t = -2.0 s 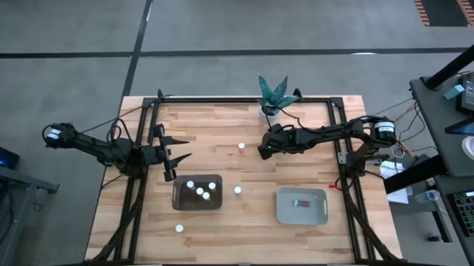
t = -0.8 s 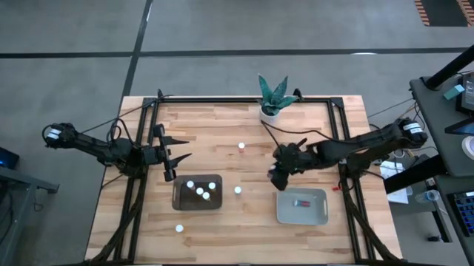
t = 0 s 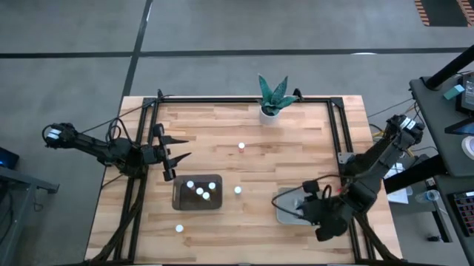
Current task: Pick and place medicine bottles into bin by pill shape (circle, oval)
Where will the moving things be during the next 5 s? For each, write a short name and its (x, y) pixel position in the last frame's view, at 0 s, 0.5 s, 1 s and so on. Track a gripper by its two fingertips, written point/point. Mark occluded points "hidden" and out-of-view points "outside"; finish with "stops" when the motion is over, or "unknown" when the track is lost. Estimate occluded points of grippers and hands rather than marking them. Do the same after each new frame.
robot's left gripper: (189, 142)/(191, 152) (189, 143)/(192, 152) (189, 142)/(191, 152) (189, 142)/(191, 152) (189, 142)/(191, 152) (189, 142)/(191, 152) (189, 142)/(191, 152) (189, 142)/(191, 152) (192, 142)/(195, 152) (211, 150)/(212, 160) (229, 161)/(230, 170)
robot's right gripper: (298, 218)/(297, 212) (296, 214)/(295, 209) (288, 210)/(287, 205) (288, 206)/(288, 200) (289, 206)/(288, 199) (289, 206)/(288, 198) (289, 204)/(289, 197) (285, 187)/(285, 184) (272, 185)/(272, 183) (268, 179)/(268, 178) (272, 175)/(272, 174)

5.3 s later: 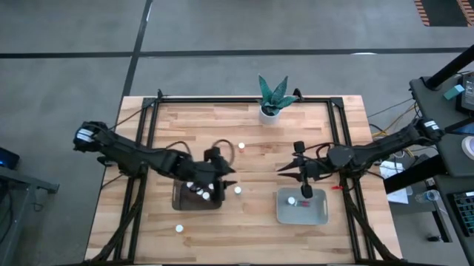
robot's left gripper: (235, 171)/(236, 180) (238, 183)/(240, 191) (236, 185)/(238, 194) (235, 183)/(236, 194) (238, 184)/(239, 197) (238, 186)/(239, 196) (238, 189)/(239, 193) (248, 190)/(248, 195) (259, 191)/(258, 196) (262, 182)/(262, 188) (265, 183)/(265, 189)
robot's right gripper: (278, 173)/(277, 171) (285, 171)/(285, 169) (288, 171)/(287, 169) (287, 171)/(287, 169) (287, 170)/(287, 169) (287, 170)/(287, 169) (287, 170)/(287, 169) (286, 173)/(285, 170) (276, 191)/(273, 181) (267, 194)/(264, 185) (265, 191)/(262, 183)

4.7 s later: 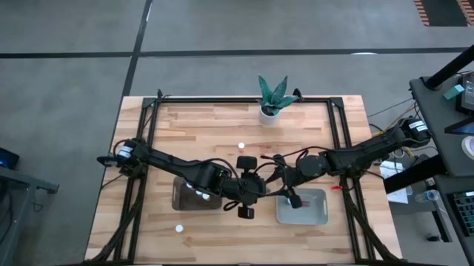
white-capped pill bottle: hidden hidden (264, 187) (268, 182) (270, 179) (272, 175) (273, 176) (272, 178) (272, 180) (271, 182) (270, 184)
robot's left gripper: (264, 183)/(263, 189) (265, 182)/(264, 190) (264, 180)/(263, 190) (257, 182)/(257, 192) (267, 184)/(268, 194) (268, 174)/(271, 184) (269, 169)/(272, 179) (274, 172)/(276, 181) (274, 175)/(275, 179) (272, 180)/(272, 184) (269, 181)/(270, 185)
robot's right gripper: (266, 194)/(263, 185) (264, 189)/(263, 184) (265, 189)/(263, 184) (268, 185)/(267, 180) (268, 182)/(267, 177) (267, 180)/(266, 175) (267, 180)/(266, 175) (267, 180)/(266, 174) (267, 181)/(266, 174) (277, 180)/(275, 169) (281, 183)/(281, 182)

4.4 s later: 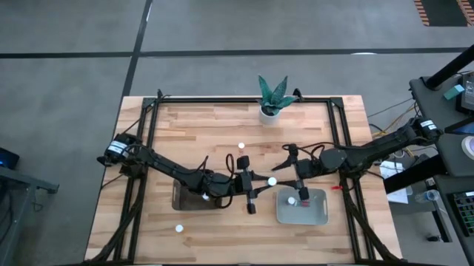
white-capped pill bottle: (272, 182) (270, 183) (268, 185) (268, 185) (268, 185) (265, 190) stops
robot's left gripper: (273, 179)/(274, 183) (269, 181)/(270, 185) (269, 182)/(270, 186) (270, 182)/(270, 186) (270, 182)/(270, 186) (266, 187)/(266, 191) stops
robot's right gripper: (274, 181)/(271, 170) (282, 181)/(282, 178) (271, 182)/(271, 182) (274, 185)/(274, 185) (273, 185)/(273, 185) (276, 183)/(276, 183) (266, 190)/(266, 190) (270, 190)/(270, 190) (268, 191)/(268, 191) (269, 191)/(269, 191) (268, 195)/(268, 188)

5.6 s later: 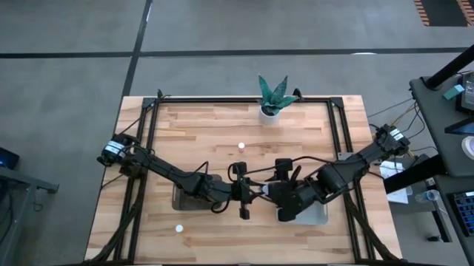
white-capped pill bottle: (266, 189) (267, 188) hidden hidden hidden hidden (313, 211) stops
robot's left gripper: (266, 186)/(266, 190) (267, 186)/(267, 190) (267, 185)/(268, 192) (258, 188)/(258, 199) (251, 191)/(251, 203) stops
robot's right gripper: (266, 194)/(265, 182) (265, 191)/(265, 183) (265, 190)/(265, 184) (283, 194)/(283, 188) (300, 211)/(300, 205) (312, 214)/(312, 209) (314, 215)/(314, 210) (314, 216)/(314, 208) (315, 214)/(315, 209) stops

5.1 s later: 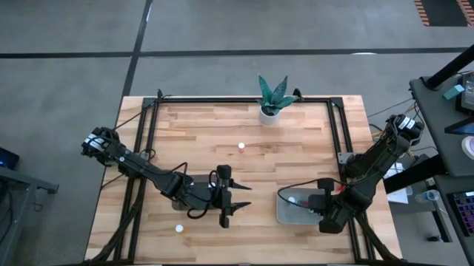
robot's left gripper: (251, 189)/(251, 201) (251, 187)/(251, 199) (249, 172)/(251, 183) (236, 162)/(238, 169) (228, 159)/(228, 166) (213, 151)/(214, 159) (207, 149)/(209, 156) stops
robot's right gripper: (314, 210)/(314, 210) (303, 211)/(303, 211) (283, 205)/(283, 205) (265, 171)/(265, 171) (252, 159)/(252, 159) (238, 154)/(238, 154) (239, 147)/(240, 139) (239, 150)/(240, 139) (239, 149)/(240, 142) (239, 148)/(240, 143) (242, 158)/(242, 152)

